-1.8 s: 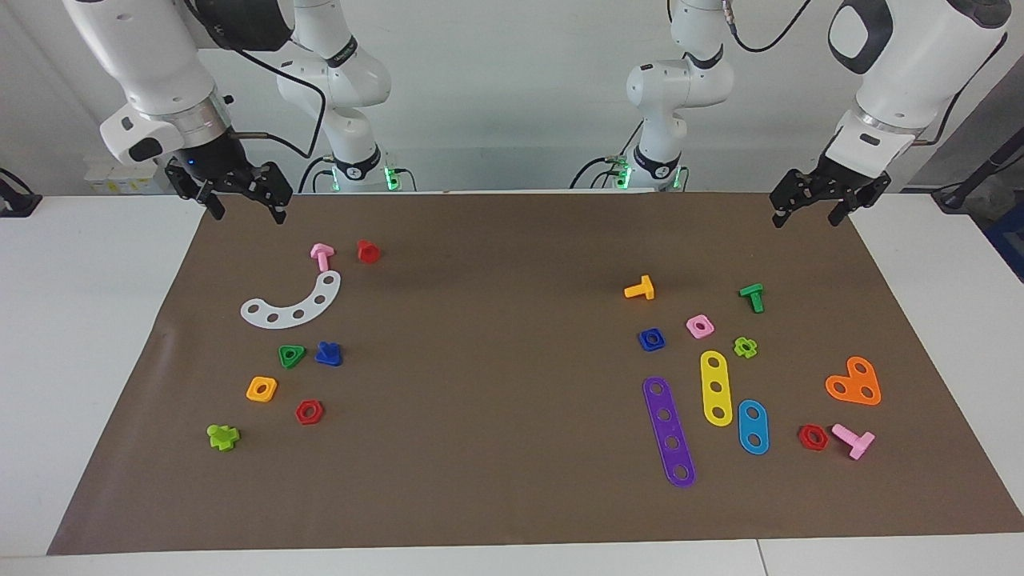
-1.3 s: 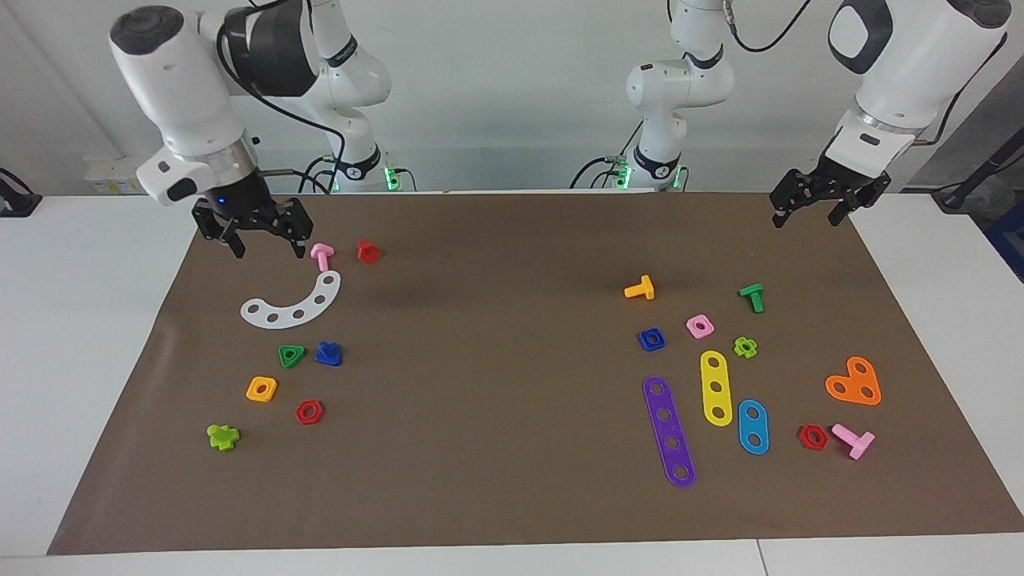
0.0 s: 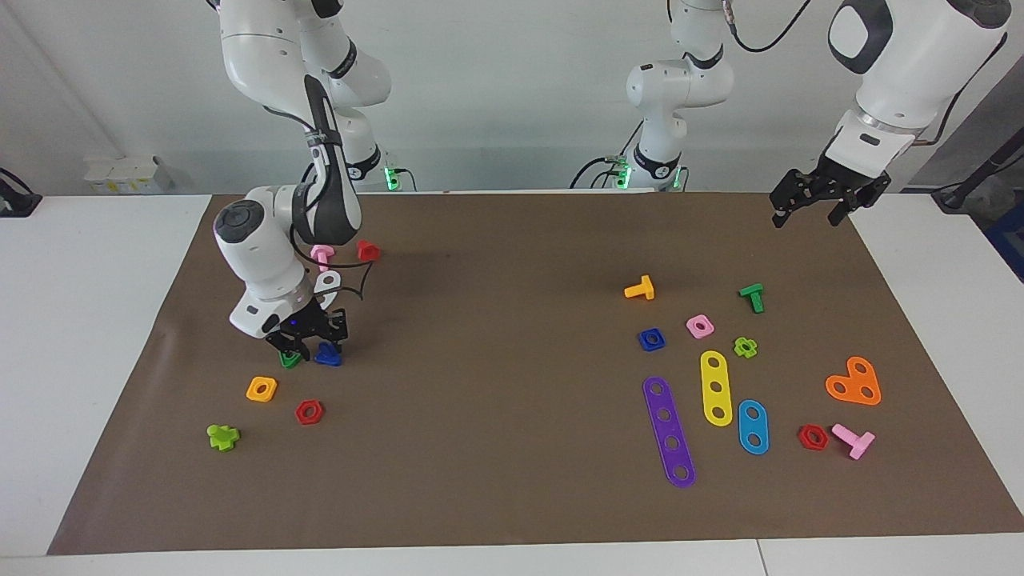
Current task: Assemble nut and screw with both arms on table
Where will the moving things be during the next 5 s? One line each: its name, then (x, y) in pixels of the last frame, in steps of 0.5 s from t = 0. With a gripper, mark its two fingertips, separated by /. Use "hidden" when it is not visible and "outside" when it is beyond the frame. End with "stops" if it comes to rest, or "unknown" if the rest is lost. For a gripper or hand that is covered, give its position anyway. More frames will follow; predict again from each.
blue screw: (328, 354) (328, 354) (330, 347) (423, 337) (512, 329) (527, 336) (541, 343) stops
robot's left gripper: (782, 222)/(834, 220) (782, 222)/(834, 220) (782, 222)/(834, 220) (782, 222)/(834, 220) (782, 222)/(834, 220) (782, 222)/(834, 220) (778, 222)/(830, 221) (771, 224)/(822, 222) (728, 236)/(778, 238) (677, 294)/(721, 293) (646, 330)/(680, 326)
robot's right gripper: (309, 357)/(338, 350) (320, 355)/(329, 353) (321, 346)/(331, 345) (416, 313)/(427, 313) (508, 327)/(517, 327) (537, 335)/(546, 336) (538, 340)/(547, 340) (539, 342)/(550, 343) (502, 329)/(545, 336) (385, 299)/(435, 309) (283, 262)/(336, 270)

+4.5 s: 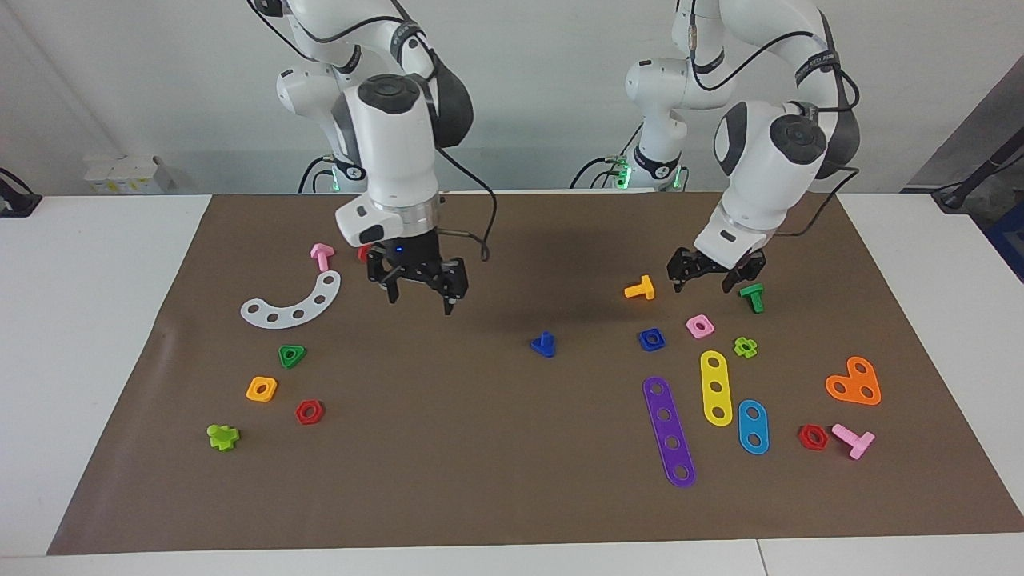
blue square nut: (651, 339) (651, 339) (651, 339) (651, 339) (651, 339) (643, 338) (633, 336) (580, 328) (555, 333) stops
robot's left gripper: (680, 289)/(725, 289) (650, 327)/(685, 323) (639, 341)/(668, 336) (639, 344)/(666, 339) (642, 344)/(663, 340) (644, 344)/(663, 341) (628, 341)/(647, 337) (564, 330)/(585, 326) (542, 336)/(562, 332) stops
robot's right gripper: (396, 301)/(447, 311) (290, 265)/(343, 273) (215, 237)/(269, 242) (194, 213)/(252, 219) stops

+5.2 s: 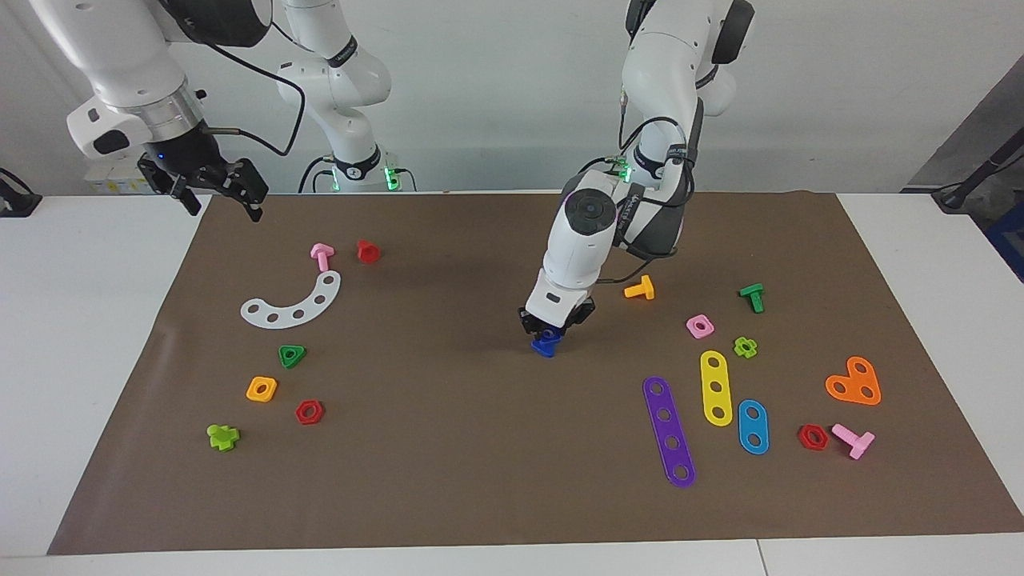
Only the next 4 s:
robot's left gripper: (538, 337)/(558, 333) (536, 339)/(556, 335) (536, 343)/(556, 339) (529, 344)/(567, 336) (575, 343)/(619, 332) (715, 290)/(763, 286) (759, 246)/(807, 244) (759, 226)/(810, 223) (765, 229)/(817, 226)

